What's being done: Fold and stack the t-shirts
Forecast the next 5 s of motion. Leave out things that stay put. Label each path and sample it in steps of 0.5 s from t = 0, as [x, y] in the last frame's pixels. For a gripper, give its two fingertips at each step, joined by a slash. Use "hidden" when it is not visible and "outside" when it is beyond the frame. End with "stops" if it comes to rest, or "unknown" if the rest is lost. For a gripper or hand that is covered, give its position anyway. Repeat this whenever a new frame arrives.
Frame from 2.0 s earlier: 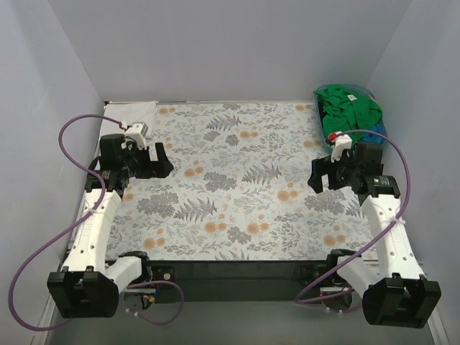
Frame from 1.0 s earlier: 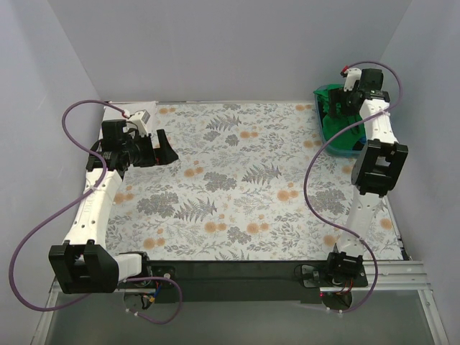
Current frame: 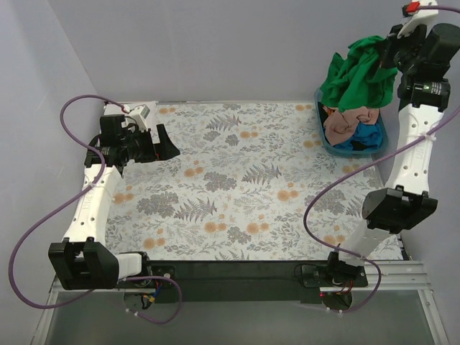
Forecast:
green t-shirt: [359, 76] [300, 127] [256, 195] [254, 198] [254, 199] [248, 201] [253, 188] [269, 184] stops
robot's left gripper: [158, 154]/[180, 151] [160, 151]/[181, 148] [171, 151]/[188, 154] [232, 208]/[236, 226] [232, 224]/[234, 237] [217, 229]/[218, 231] [253, 235]/[253, 237] [238, 181]/[245, 191] [235, 178]/[250, 189] [244, 170]/[245, 171] [246, 173]/[257, 187]
robot's right gripper: [378, 43]/[378, 43] [319, 74]/[319, 74] [274, 151]/[290, 141] [281, 174]/[293, 170] [278, 190]/[285, 189] [274, 188]/[274, 188] [275, 149]/[275, 149] [283, 138]/[283, 138] [282, 139]/[282, 139] [279, 142]/[279, 142] [277, 141]/[277, 141]

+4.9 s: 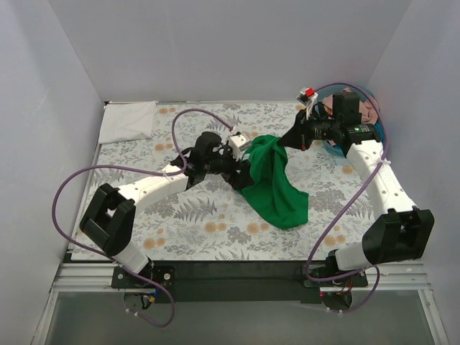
green t-shirt: [272, 183] [268, 180] [249, 193] [235, 191] [235, 191] [235, 191] [235, 191] [235, 191] [235, 191] [235, 181] [241, 154]
robot's left gripper: [244, 168]/[254, 182] [229, 169]/[230, 170] [209, 185]/[210, 187] [176, 171]/[181, 171] [175, 169]/[182, 173] [187, 185]/[193, 192] [203, 192]/[205, 205] [213, 198]/[213, 210] [214, 199]/[214, 205] [207, 172]/[207, 174] [170, 95]/[171, 97]
robot's right gripper: [277, 141]/[277, 141] [282, 141]/[282, 141] [263, 158]/[263, 158] [268, 169]/[274, 162] [295, 182]/[300, 178] [299, 193]/[302, 190] [301, 193]/[301, 193] [300, 193]/[300, 193] [300, 192]/[300, 192] [302, 181]/[302, 181] [327, 108]/[327, 108]

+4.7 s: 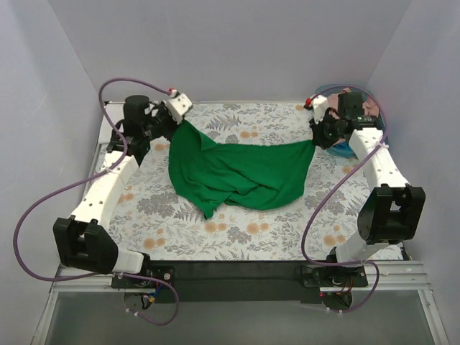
green t-shirt: [236, 170] [245, 137] [251, 108] [252, 150] [248, 198] [243, 205] [243, 200] [245, 203] [248, 209] stops
robot's left gripper: [185, 120]/[186, 122] [157, 78]/[159, 79] [113, 51]/[117, 52] [24, 70]/[31, 71] [135, 100]/[138, 101] [169, 128]/[170, 129] [171, 127]/[172, 127] [193, 142]/[195, 143] [192, 182]/[194, 183] [191, 178]/[192, 179] [183, 167]/[185, 167]
robot's right gripper: [313, 143]/[313, 143] [336, 87]/[336, 87] [384, 50]/[384, 50] outside [338, 92]/[338, 92] [299, 126]/[299, 126] [299, 115]/[299, 115] [301, 117]/[301, 117] [311, 123]/[311, 123] [311, 125]/[311, 125] [313, 129]/[313, 129]

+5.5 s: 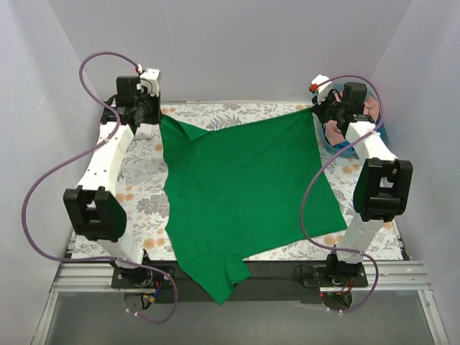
green t-shirt: [244, 193] [241, 174] [238, 155] [238, 171] [241, 197] [243, 195] [246, 187] [246, 185] [245, 183] [244, 181] [240, 171]
robot's left gripper: [161, 115]/[163, 115] [126, 58]/[128, 58] [68, 82]/[72, 83] [101, 77]/[104, 77] [156, 128]/[157, 128] [175, 125]/[177, 125] [178, 114]/[179, 114] [168, 107]/[178, 108] [172, 163]/[176, 163] [171, 168]/[173, 168] [162, 147]/[168, 147]
robot's right gripper: [313, 109]/[313, 109] [336, 65]/[336, 65] [385, 66]/[385, 66] [356, 69]/[356, 69] [297, 128]/[297, 128] [293, 127]/[293, 127] [303, 119]/[303, 119] [300, 120]/[313, 111] [295, 150]/[304, 143] [292, 164]/[298, 160] [289, 145]/[297, 140]

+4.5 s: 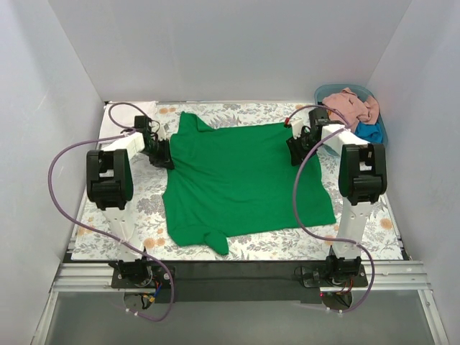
green t-shirt: [244, 181] [240, 170] [235, 160] [234, 155] stops
robot's left gripper: [171, 168]/[173, 168] [162, 147]/[168, 147] [157, 184]/[162, 184] [151, 187]/[156, 185] [150, 184]/[154, 184] [167, 185]/[171, 189] [187, 193]/[191, 196] [188, 189]/[194, 190] [189, 188]/[190, 188] [185, 191]/[192, 192] [190, 192]/[192, 193]
robot's right gripper: [292, 164]/[298, 160] [289, 145]/[297, 140] [226, 190]/[228, 182] [205, 220]/[204, 209] [202, 208]/[202, 208] [216, 179]/[216, 179] stops

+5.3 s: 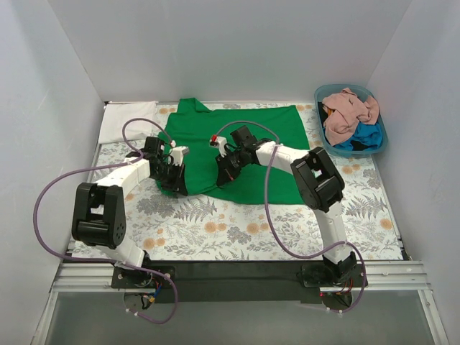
green t-shirt: [234, 153] [231, 159] [231, 160] [231, 161] [231, 165] [231, 165] [231, 165] [230, 165] [230, 164] [231, 163] [231, 170]
robot's left gripper: [187, 194]/[188, 194] [174, 221]/[175, 222] [165, 192]/[169, 195] [165, 192]/[170, 194] [158, 195]/[166, 200] [165, 216]/[170, 227] [178, 222]/[178, 235] [178, 234]/[174, 246] [177, 239]/[175, 246] [179, 230]/[179, 232] [175, 227]/[175, 229]
robot's right gripper: [217, 184]/[217, 184] [217, 225]/[218, 217] [259, 181]/[262, 177] [288, 188]/[290, 186] [291, 198]/[301, 186] [308, 213]/[312, 201] [310, 212]/[314, 201] [312, 206]/[312, 204] stops

